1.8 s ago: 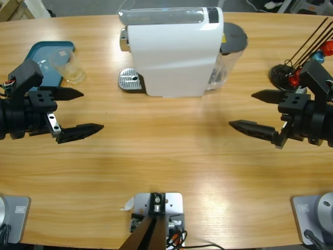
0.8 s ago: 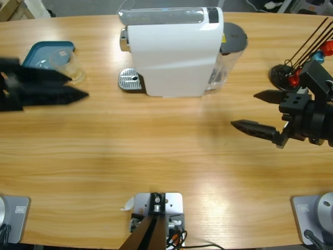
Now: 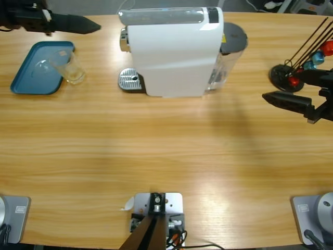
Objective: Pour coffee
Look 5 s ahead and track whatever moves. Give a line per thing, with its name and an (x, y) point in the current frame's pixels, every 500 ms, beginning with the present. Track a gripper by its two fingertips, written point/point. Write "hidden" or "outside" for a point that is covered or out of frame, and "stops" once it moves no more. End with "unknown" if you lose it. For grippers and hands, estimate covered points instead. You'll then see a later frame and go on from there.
silver coffee machine lever: (161, 16) (161, 16) (161, 16) (161, 16) (162, 16) (169, 13) (197, 3) stops
left gripper: (101, 27)/(88, 24) (114, 24)/(103, 21) (122, 20)/(114, 19) (126, 9)/(123, 18) (127, 4)/(127, 16) (127, 6)/(128, 14) outside outside (47, 51)/(34, 44) (49, 61)/(22, 51) (36, 74)/(11, 62)
right gripper: (262, 95)/(291, 74) (262, 95)/(292, 74) (263, 94)/(292, 73) (263, 93)/(292, 72) (264, 92)/(293, 71) (263, 92)/(293, 71) (264, 91)/(295, 71) (266, 90)/(298, 70) (293, 77)/(329, 66) (325, 54)/(332, 49) (326, 46)/(332, 43)

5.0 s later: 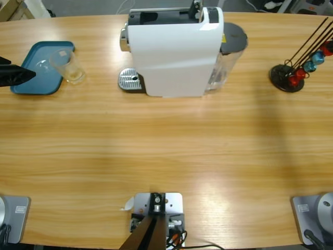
red coffee capsule: (328, 48) (328, 48) (328, 48) (328, 48) (329, 46) (330, 44) hidden (278, 1) (230, 15) (149, 38) (138, 20)
left gripper: (36, 74)/(11, 62) (37, 75)/(12, 63) (37, 75)/(12, 63) (37, 75)/(12, 63) (37, 76)/(12, 64) (38, 76)/(13, 64) (40, 77)/(15, 64) (44, 82)/(20, 68) (45, 86)/(23, 71) (45, 90)/(23, 73) (45, 92)/(24, 75)
right gripper: (326, 46)/(332, 43) (321, 47)/(332, 43) (316, 48)/(332, 44) (318, 51)/(331, 44) (322, 51)/(330, 43) (324, 49)/(331, 41) outside (281, 8)/(281, 0) (233, 23)/(234, 12) (154, 47)/(155, 31) (143, 29)/(144, 15)

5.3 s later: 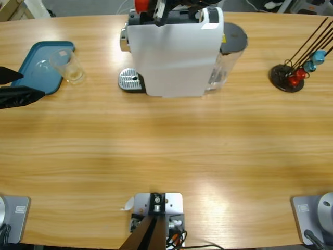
red coffee capsule: (142, 3) (140, 9) (143, 4) (142, 9) (148, 8) (148, 7) hidden hidden hidden hidden hidden
right gripper: (147, 12)/(147, 0) (145, 17)/(145, 5) (146, 14)/(147, 2) (146, 17)/(147, 5) (152, 17)/(153, 4) (151, 17)/(154, 4) (140, 25)/(153, 2) (163, 28)/(180, 0) (226, 6)/(239, 0) outside outside

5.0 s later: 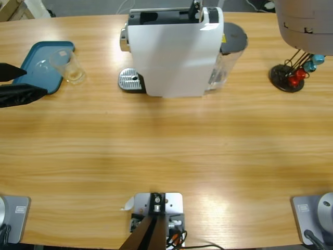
silver coffee machine lever: (197, 3) (196, 3) (195, 3) hidden hidden hidden (174, 6) hidden hidden hidden hidden

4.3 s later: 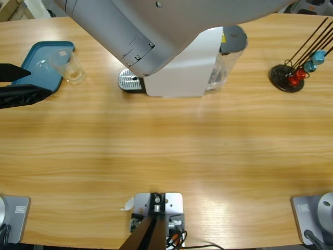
left gripper: (53, 92)/(31, 73) (53, 92)/(31, 73) (53, 92)/(31, 74) (52, 93)/(31, 74) (51, 95)/(31, 75) (48, 97)/(28, 77) (41, 98)/(27, 81) (47, 82)/(35, 72) (62, 58)/(50, 55) (59, 62)/(51, 61) (61, 57)/(54, 58)
right gripper: outside outside outside outside outside (142, 78)/(158, 49) (204, 108)/(231, 76) (245, 122)/(279, 89) (251, 113)/(284, 84) (252, 111)/(285, 82) (251, 110)/(284, 83)

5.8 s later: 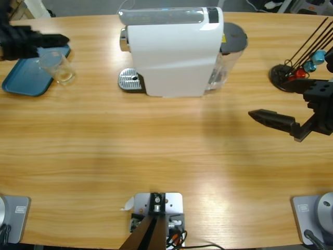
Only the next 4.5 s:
clear glass cup: (57, 68) (57, 68) (58, 68) (59, 68) (69, 67) (93, 65) (107, 66) (113, 65) (119, 69) (124, 70)
left gripper: (69, 40)/(61, 44) (67, 47)/(61, 51) (65, 55)/(60, 57) (69, 58)/(65, 60) (82, 60)/(76, 60) (106, 61)/(98, 57) (122, 61)/(113, 57) (130, 60)/(121, 55) (134, 67)/(123, 57) (137, 73)/(123, 62)

